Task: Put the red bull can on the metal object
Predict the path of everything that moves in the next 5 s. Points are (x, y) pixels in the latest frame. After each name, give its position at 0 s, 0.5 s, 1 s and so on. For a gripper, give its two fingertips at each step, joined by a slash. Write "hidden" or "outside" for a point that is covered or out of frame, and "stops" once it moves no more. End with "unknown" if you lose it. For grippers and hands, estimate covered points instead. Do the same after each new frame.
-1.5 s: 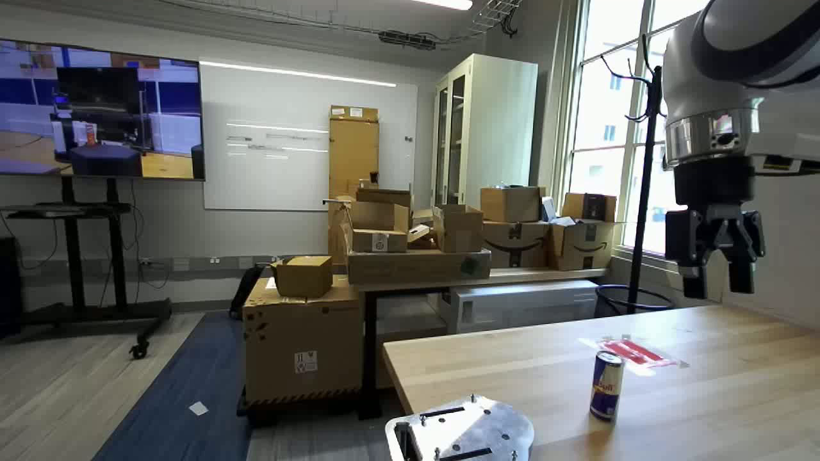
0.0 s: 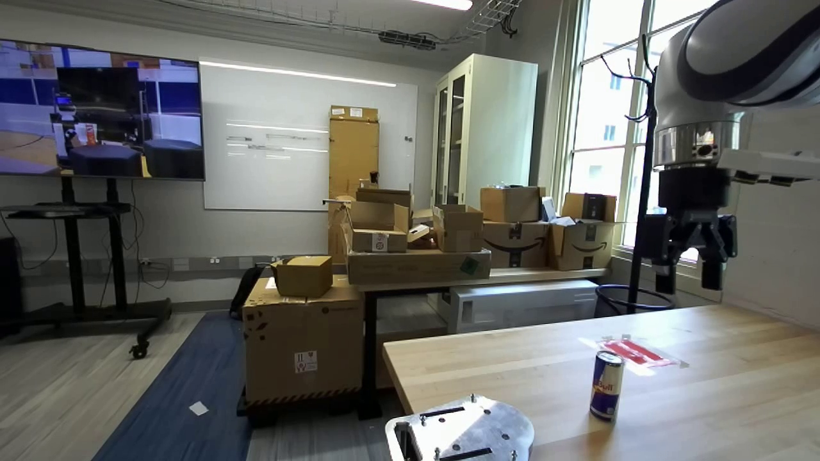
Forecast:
gripper: (706, 287)/(668, 292) (673, 301)/(634, 304) (655, 323)/(618, 326) (635, 342)/(600, 346) (627, 350)/(593, 354) (625, 355)/(591, 359) (625, 357)/(591, 362) (627, 365)/(593, 370) (631, 371)/(596, 376) (626, 380)/(605, 383) (626, 380)/(606, 383)

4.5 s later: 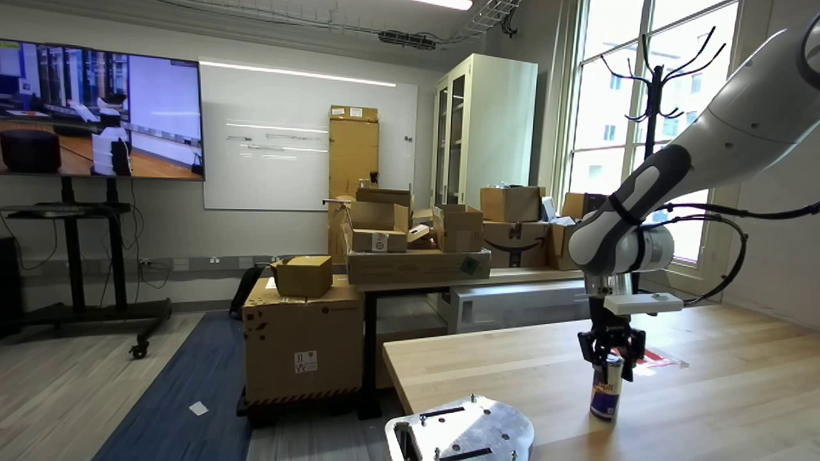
Red Bull can: (606, 385) (607, 384) (602, 361) (564, 365) (525, 368) (498, 394) (479, 405) stops
gripper: (627, 380)/(605, 383) (626, 380)/(606, 383) (622, 355)/(602, 359) (585, 336)/(568, 342) (543, 353)/(528, 363) (515, 380)/(501, 395) (495, 392)/(480, 407) (489, 388)/(474, 403) (496, 375)/(471, 399) (499, 342)/(473, 363) (560, 316)/(529, 328)

